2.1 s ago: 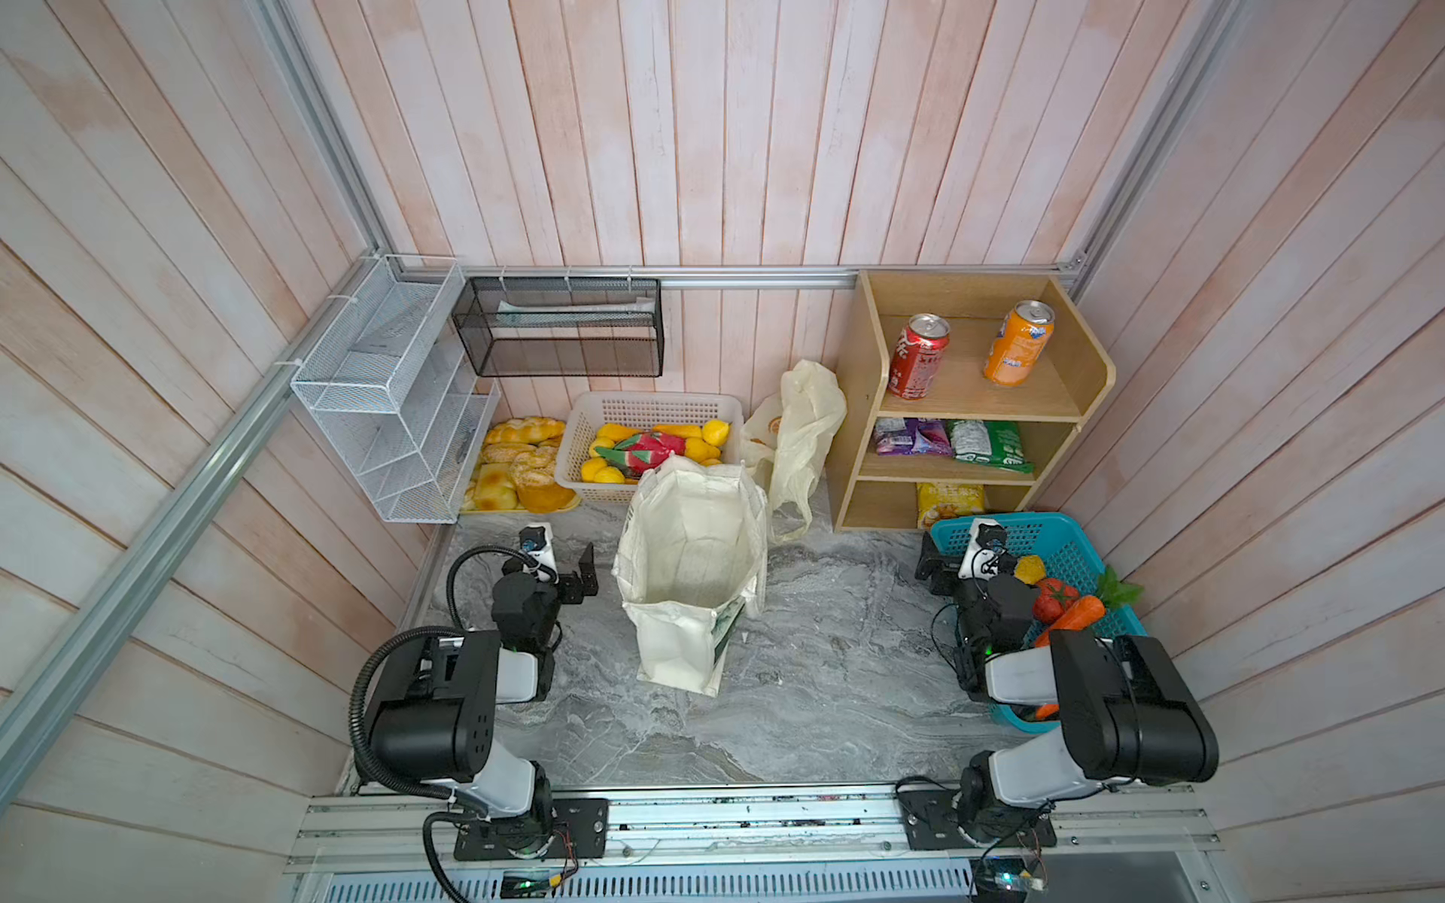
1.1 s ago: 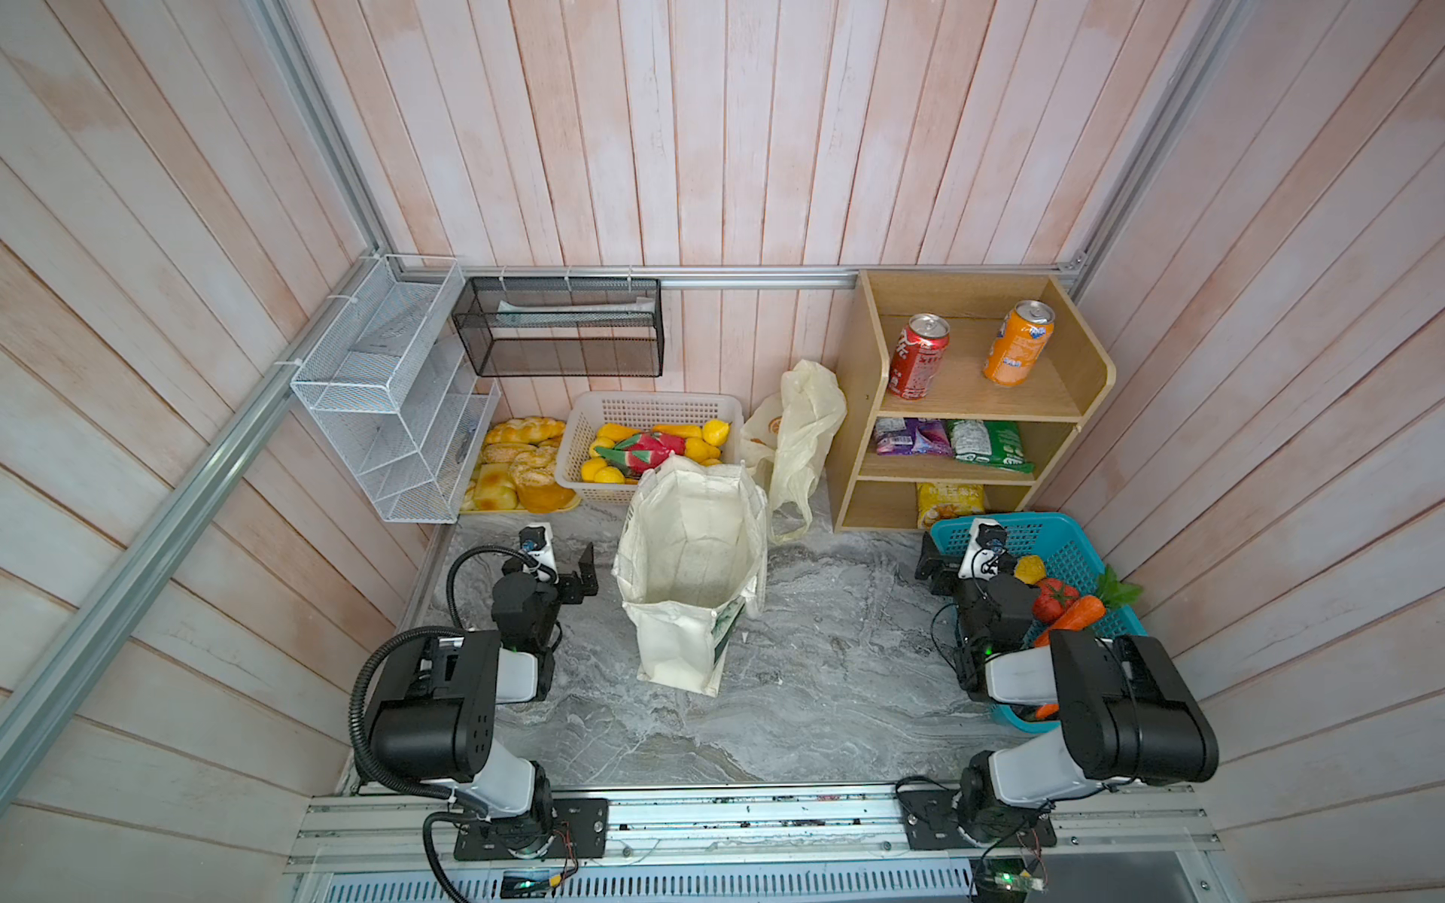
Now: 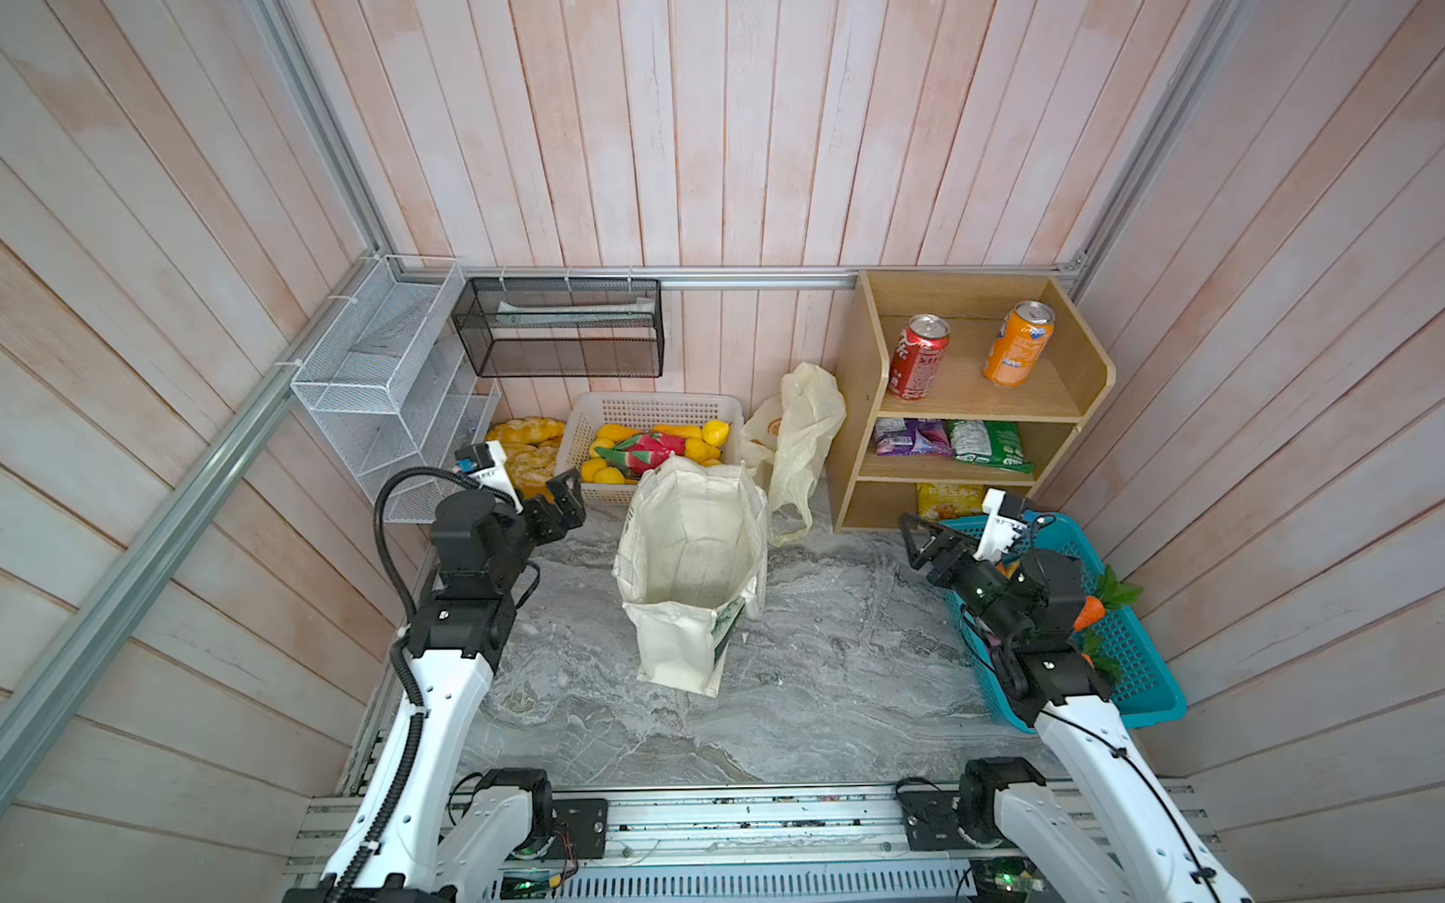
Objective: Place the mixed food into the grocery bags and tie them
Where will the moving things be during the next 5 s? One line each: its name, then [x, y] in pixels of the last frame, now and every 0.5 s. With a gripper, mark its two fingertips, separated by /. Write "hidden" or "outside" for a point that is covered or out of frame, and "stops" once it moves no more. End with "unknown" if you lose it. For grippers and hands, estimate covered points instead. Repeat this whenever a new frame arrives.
cream canvas tote bag: [689, 571] [689, 571] [689, 571] [689, 571] [689, 571] [689, 571] [690, 571] [701, 572] [729, 576] [750, 582] [750, 582]
robot's left gripper: [526, 490]/[578, 474] [586, 506]/[642, 501] [603, 515]/[654, 512] [614, 516]/[653, 514] [625, 518]/[648, 516] [637, 518]/[639, 518] [628, 523]/[653, 520] [656, 529]/[656, 529] [691, 539]/[691, 539] [713, 548]/[713, 548] [715, 548]/[715, 548]
robot's right gripper: [902, 515]/[929, 525] [762, 516]/[798, 514] [757, 531]/[794, 527] [753, 532]/[789, 528] [752, 530]/[795, 526] [763, 528]/[812, 527] [778, 521]/[819, 523] [911, 393]/[959, 407] [927, 327]/[985, 342] [900, 331]/[953, 343] [893, 332]/[927, 337]

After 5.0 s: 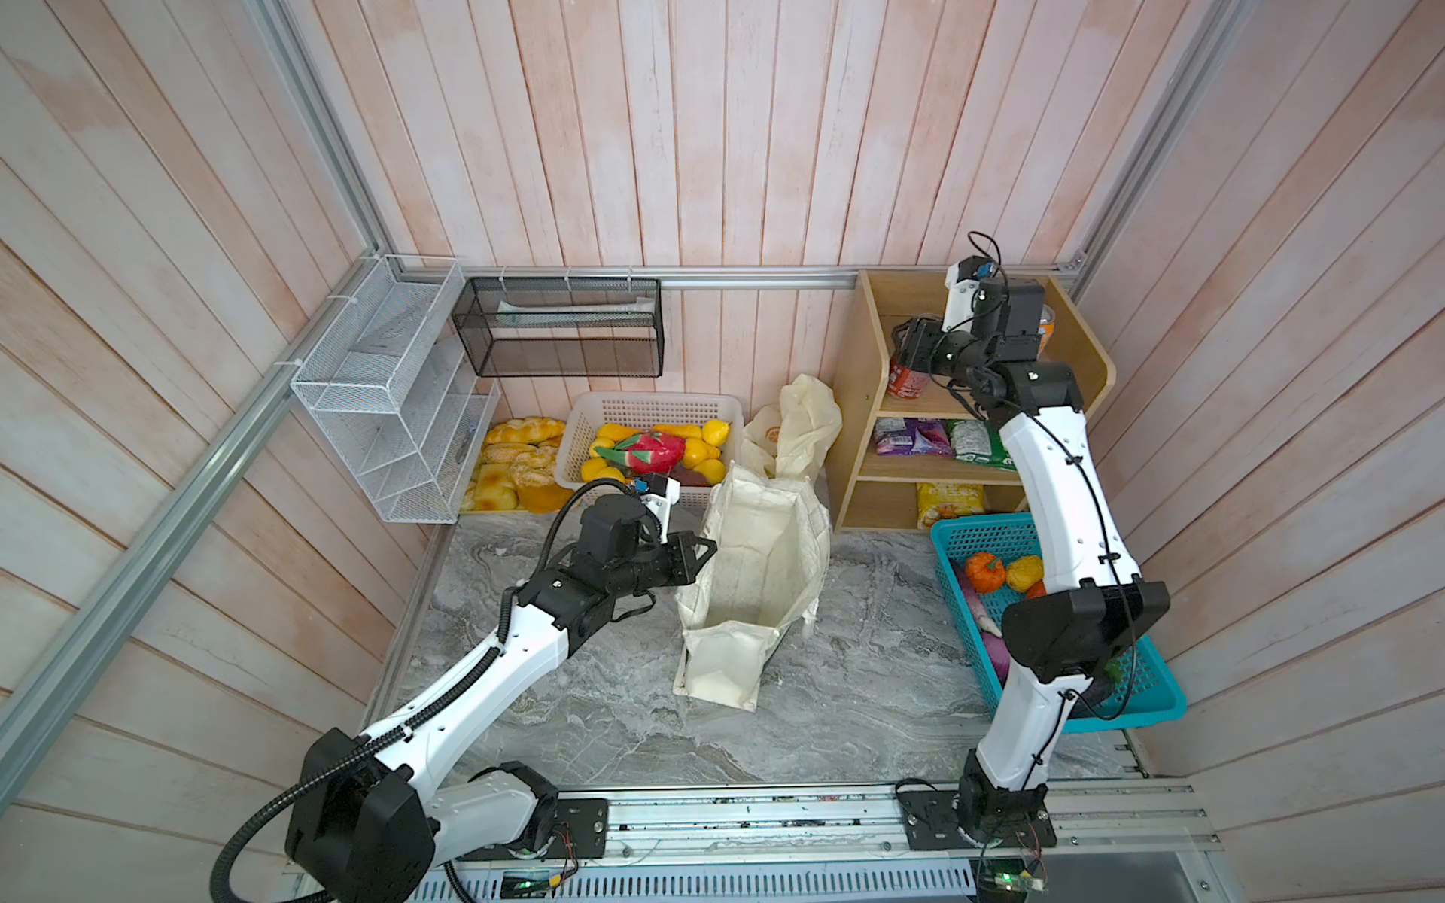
red soda can: [914, 357] [919, 366] [856, 429] [793, 493] [742, 548] [741, 563] stops
robot's right gripper: [893, 332]/[927, 337] [899, 337]/[937, 342] [811, 370]/[851, 363] [731, 501]/[765, 490] [720, 538]/[752, 528] [704, 546]/[743, 531] [712, 540]/[749, 522] [870, 479]/[894, 489] [893, 465]/[904, 485] [891, 441]/[899, 464] [885, 436]/[892, 459]

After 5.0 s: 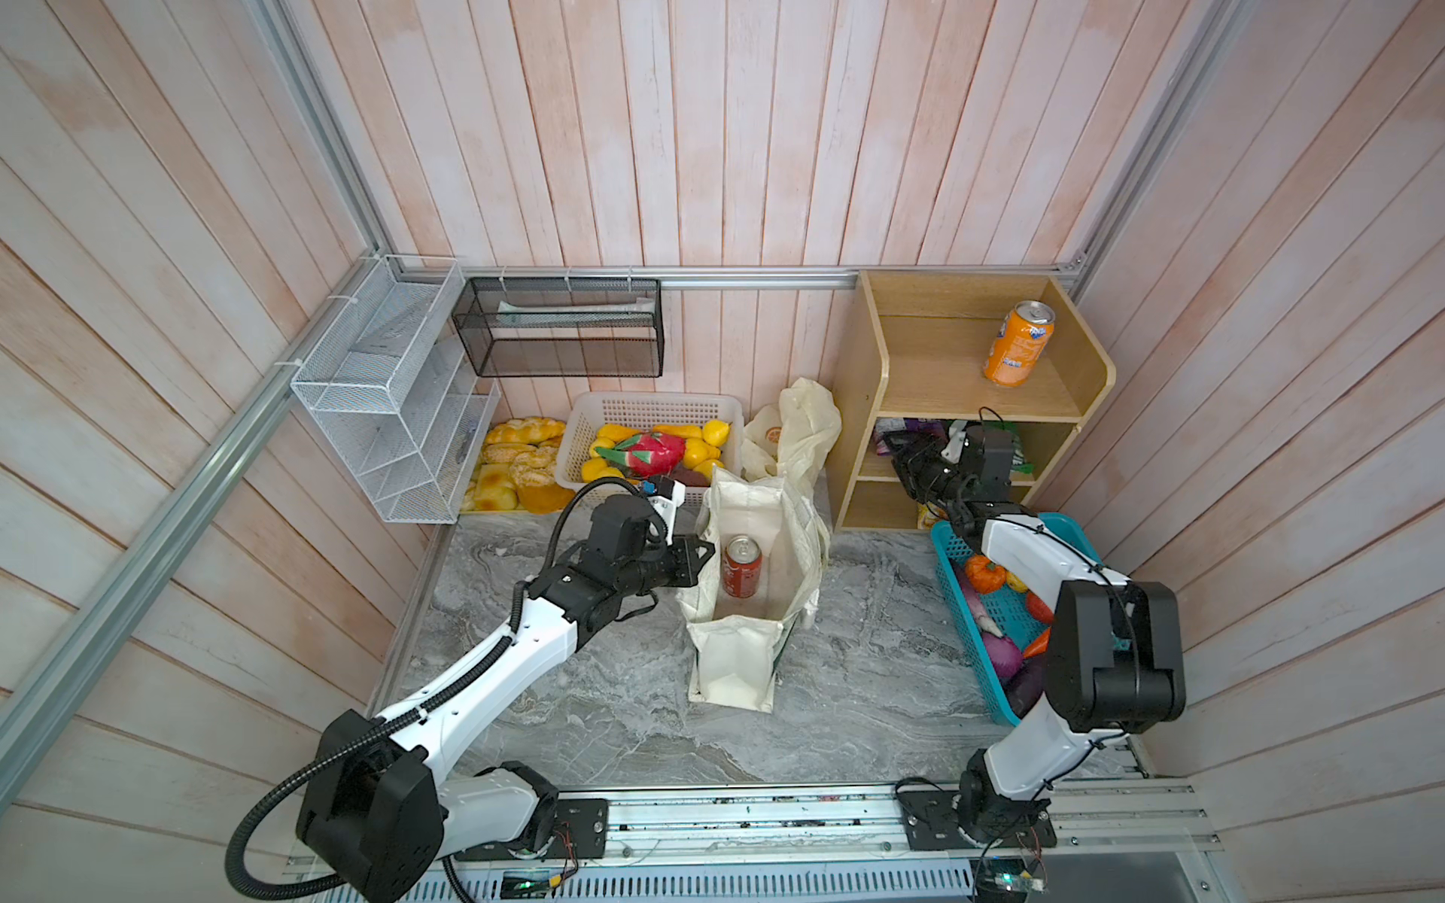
cream canvas tote bag: [747, 587] [747, 587] [747, 587] [747, 587] [747, 587] [745, 587] [743, 587] [743, 587] [743, 587] [679, 577] [631, 568]
red soda can: [741, 567] [741, 567] [741, 567] [741, 567] [741, 567] [741, 567] [741, 567] [741, 567] [741, 567] [692, 559] [650, 550]
purple snack packet: [912, 433] [911, 439] [896, 460] [834, 496] [767, 526] [761, 561] [754, 596] [763, 600] [763, 600] [703, 592] [655, 585]
robot's left gripper: [713, 550]/[713, 550] [713, 550]/[713, 550] [709, 550]/[709, 550] [708, 548]/[708, 548] [708, 548]/[708, 548] [708, 547]/[708, 547] [708, 546]/[708, 546] [708, 546]/[708, 546] [708, 546]/[708, 546] [620, 532]/[620, 532] [545, 524]/[545, 524]
robot's right gripper: [885, 436]/[892, 459] [888, 446]/[889, 447] [910, 461]/[910, 462] [840, 483]/[841, 484] [755, 539]/[756, 538] [738, 600]/[739, 599] [714, 628]/[738, 614] [758, 553]/[789, 534] [799, 565]/[821, 563] [733, 554]/[734, 554] [643, 539]/[644, 539]

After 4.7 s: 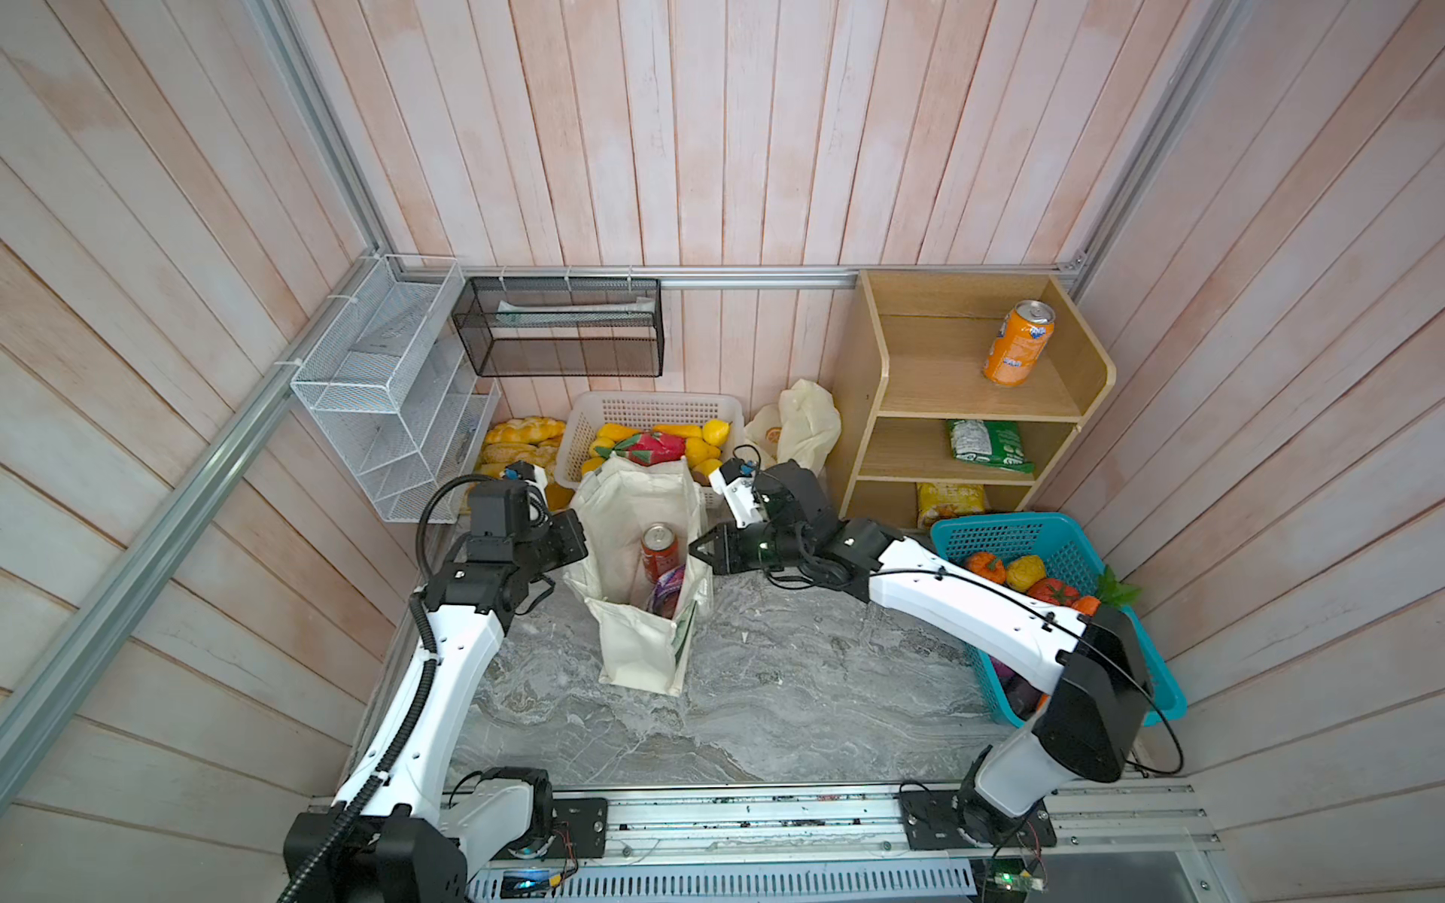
cream canvas tote bag: [641, 571] [624, 566] [610, 563] stops
purple snack packet: [666, 589] [649, 582] [634, 576] [634, 578] hidden hidden hidden hidden hidden hidden hidden
pale yellow plastic bag: [790, 454] [790, 454] [790, 454] [791, 454] [793, 456] [794, 458] [798, 508] [799, 564] [802, 576] stops
robot's left gripper: [579, 528]/[579, 528] [540, 517]/[546, 514] [520, 493]/[555, 481] [644, 464]/[682, 465] [740, 497]/[778, 502] [754, 501]/[786, 506] [766, 531]/[766, 531] [780, 542]/[780, 542] [785, 542]/[785, 542] [802, 514]/[802, 514] [779, 483]/[792, 487]
robot's right gripper: [688, 550]/[689, 549] [631, 537]/[651, 535] [700, 499]/[737, 496] [811, 510]/[851, 520] [855, 557]/[890, 576] [857, 580]/[889, 599] [856, 582]/[886, 599] [837, 578]/[866, 592] [812, 585]/[841, 594] [788, 573]/[827, 570] [802, 569]/[804, 569]

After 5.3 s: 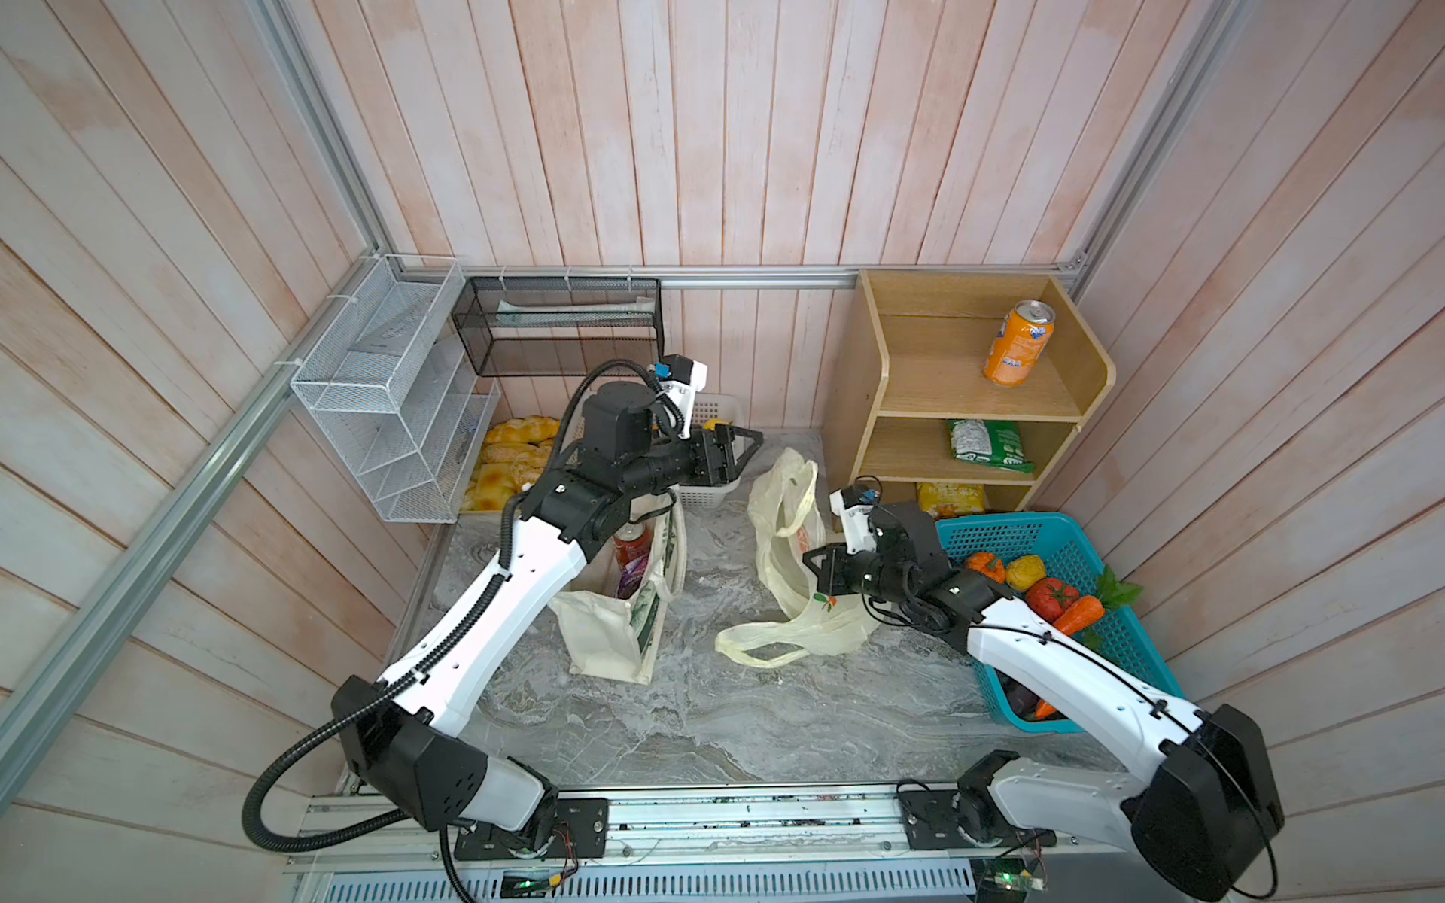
pale yellow plastic bag: [813, 571] [827, 548] [829, 540] [827, 545] [814, 548] [806, 546] [800, 548] [792, 563] [790, 572] [791, 593] [792, 592]
robot's left gripper: [728, 438]/[761, 440] [706, 495]/[736, 496] [755, 527]/[786, 532] [772, 534]/[802, 541] [780, 547]/[806, 552] [789, 556]/[789, 556] [760, 532]/[760, 532] [756, 536]/[756, 536] [764, 544]/[764, 544] [772, 552]/[772, 552] [788, 564]/[788, 564]
robot's right gripper: [804, 557]/[806, 557] [831, 522]/[832, 522] [837, 512]/[837, 512] [831, 520]/[832, 520] [816, 526]/[817, 526] [815, 534]/[816, 534] [832, 554]/[833, 555] [866, 610]/[868, 611] [855, 606]/[878, 618] [848, 592]/[870, 604] [848, 511]/[871, 526]

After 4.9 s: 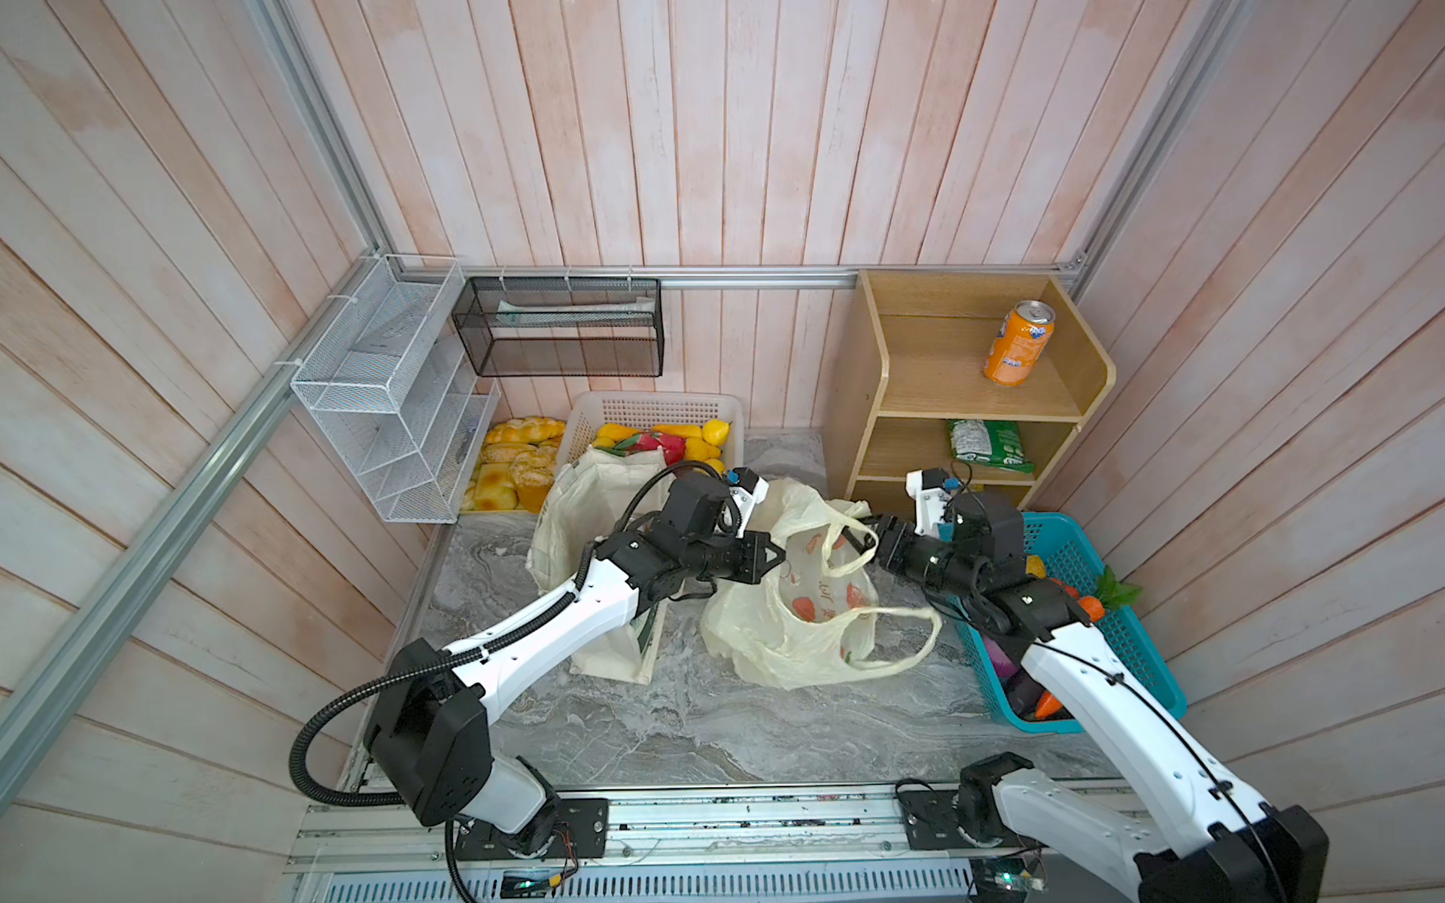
toy carrot with green leaves: [1079, 614] [1079, 614] [1079, 614] [1079, 614] [1079, 614] [1078, 615] [1066, 606] [1040, 581] [991, 531] [899, 529] [846, 543]
robot's right gripper: [842, 524]/[865, 537] [864, 529]/[886, 545] [950, 541]/[982, 569] [1055, 568]/[1086, 613] [1071, 581]/[1098, 627] [1070, 588]/[1093, 629] [1065, 596]/[1078, 620] [1060, 580]/[1068, 599] [1004, 510]/[1012, 523] [929, 502]/[933, 504] [824, 536]/[837, 535]

